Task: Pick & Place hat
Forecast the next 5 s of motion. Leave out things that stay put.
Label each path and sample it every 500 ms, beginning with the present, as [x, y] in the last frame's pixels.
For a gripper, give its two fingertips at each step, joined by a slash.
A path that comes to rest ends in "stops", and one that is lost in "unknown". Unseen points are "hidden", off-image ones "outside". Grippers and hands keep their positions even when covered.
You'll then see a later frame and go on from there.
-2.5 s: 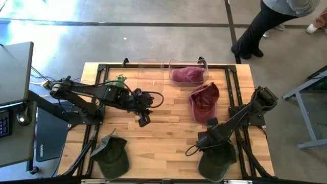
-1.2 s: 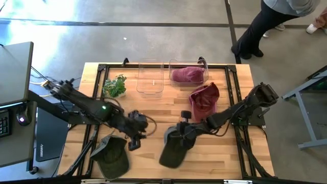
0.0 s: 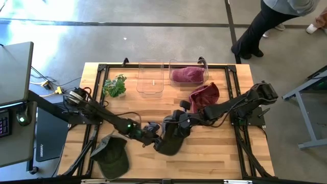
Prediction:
dark green cap: [172, 135] [172, 133] [173, 132] [176, 132] [178, 132] [179, 137] [180, 143] [179, 152] [179, 155] [180, 152] [182, 142]
robot's left gripper: [161, 139]/[166, 144] [159, 139]/[159, 139] [160, 139]/[160, 139] [165, 137]/[165, 137] [167, 138]/[167, 138] [168, 142]/[168, 142] [168, 147]/[168, 147] [166, 158]/[166, 158] [166, 159]/[166, 159] [161, 153]/[161, 155] [145, 123]/[147, 128]
robot's right gripper: [170, 119]/[170, 119] [172, 126]/[172, 125] [188, 112]/[191, 110] [175, 127]/[175, 127] [174, 120]/[174, 120] [175, 118]/[175, 118] [185, 120]/[185, 120] [205, 138]/[199, 132] [197, 146]/[190, 144] [193, 147]/[192, 147] [182, 138]/[182, 138]

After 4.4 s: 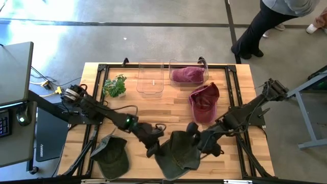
dark green cap: [179, 154] [184, 145] [173, 129] [160, 125] [149, 131] [149, 127] [150, 122] [150, 125] [150, 125] [149, 125] [147, 126]
robot's left gripper: [165, 155]/[165, 156] [146, 129]/[147, 134] [140, 111]/[142, 116] [135, 111]/[136, 117] [123, 110]/[124, 116] [122, 113]/[122, 120] [131, 116]/[130, 123] [142, 116]/[143, 122] [161, 122]/[160, 127] [169, 117]/[165, 123] [162, 119]/[157, 125]
robot's right gripper: [193, 147]/[192, 147] [185, 140]/[185, 140] [170, 126]/[170, 125] [158, 129]/[158, 129] [146, 128]/[146, 128] [148, 115]/[149, 114] [158, 114]/[159, 111] [164, 116]/[166, 113] [188, 116]/[190, 112] [190, 121]/[192, 118] [191, 123]/[192, 121]

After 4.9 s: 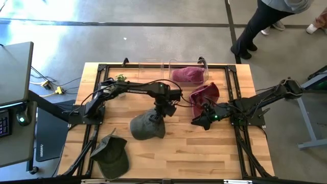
dark green cap: [148, 125] [143, 128] [141, 128] [151, 112] [148, 86] [148, 73] [151, 78] [151, 79] [151, 78] [150, 78] [146, 78]
robot's left gripper: [164, 118]/[159, 124] [156, 121]/[154, 123] [152, 122]/[152, 122] [155, 105]/[155, 106] [149, 73]/[149, 74] [148, 59]/[148, 59] [148, 66]/[148, 67] [148, 71]/[148, 72] [145, 66]/[147, 68] [142, 60]/[145, 63] [137, 62]/[140, 65]
robot's right gripper: [191, 124]/[192, 121] [190, 121]/[191, 118] [190, 121]/[191, 118] [189, 120]/[190, 116] [187, 111]/[188, 108] [186, 94]/[188, 93] [187, 88]/[188, 88] [182, 80]/[183, 78] [166, 77]/[167, 75] [163, 71]/[163, 71] [154, 71]/[154, 71]

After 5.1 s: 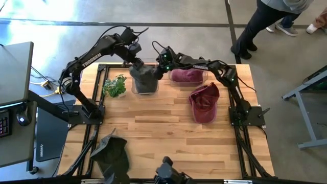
dark green cap: [145, 78] [145, 78] [145, 78] [144, 78] [143, 78] [143, 78] [143, 79] [138, 79] [134, 80] [131, 81] [129, 82]
clear plastic container: [146, 79] [146, 79] [146, 79] [144, 79] [143, 79] [143, 79] [143, 79] [139, 80] [135, 81] [132, 81] [129, 82]
small potted plant: [115, 87] [115, 87] [115, 87] [115, 87] [115, 87] [115, 87] [115, 87] [114, 87] [113, 88] [111, 90] [109, 92]
robot's left gripper: [138, 62]/[142, 66] [122, 69]/[125, 71] [129, 73]/[129, 73] [136, 74]/[136, 74] [132, 71]/[132, 71] [138, 67]/[138, 67] [154, 71]/[155, 71] [152, 75]/[152, 75] [144, 77]/[144, 77] [138, 77]/[138, 77] [137, 78]/[137, 78]
robot's right gripper: [154, 71]/[154, 71] [154, 67]/[154, 67] [158, 70]/[158, 70] [151, 70]/[151, 70] [150, 71]/[150, 71] [153, 62]/[153, 62] [172, 56]/[172, 56] [185, 54]/[185, 54] [183, 55]/[183, 55] stops

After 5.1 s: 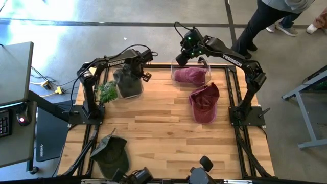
dark green cap: [128, 82] [145, 81] [146, 80] [145, 81] [145, 81] [145, 81] [146, 81] [145, 81] [146, 81] [151, 81] [153, 81]
clear plastic container: [129, 82] [144, 82] [145, 82] [145, 82] [145, 82] [145, 82] [144, 82] [144, 81] [145, 81] [149, 80] [151, 80]
robot's left gripper: [138, 77]/[138, 77] [157, 77]/[157, 77] [153, 74]/[153, 74] [158, 75]/[158, 75] [153, 73]/[153, 73] [155, 67]/[155, 67] [135, 74]/[135, 74] [133, 71]/[133, 71] [133, 76]/[133, 76] [145, 72]/[145, 72] [146, 70]/[146, 70]
robot's right gripper: [181, 56]/[181, 55] [185, 53]/[185, 53] [187, 52]/[187, 52] stops

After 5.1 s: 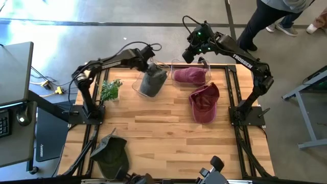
robot's left gripper: [144, 68]/[144, 68] [161, 77]/[161, 77] [161, 78]/[161, 78] [159, 77]/[159, 77] [145, 95]/[145, 96] [144, 91]/[142, 97] [147, 96]/[147, 96] [154, 94]/[154, 94] [157, 93]/[157, 93] [153, 89]/[154, 94] [150, 83]/[152, 89]
robot's right gripper: [186, 50]/[186, 50] [192, 50]/[192, 50] [198, 46]/[198, 46] [199, 46]/[199, 46] [198, 47]/[198, 47] [196, 48]/[196, 48] [196, 48]/[196, 48] [195, 47]/[195, 47] [195, 47]/[195, 47] [194, 49]/[194, 49] [200, 91]/[203, 86]

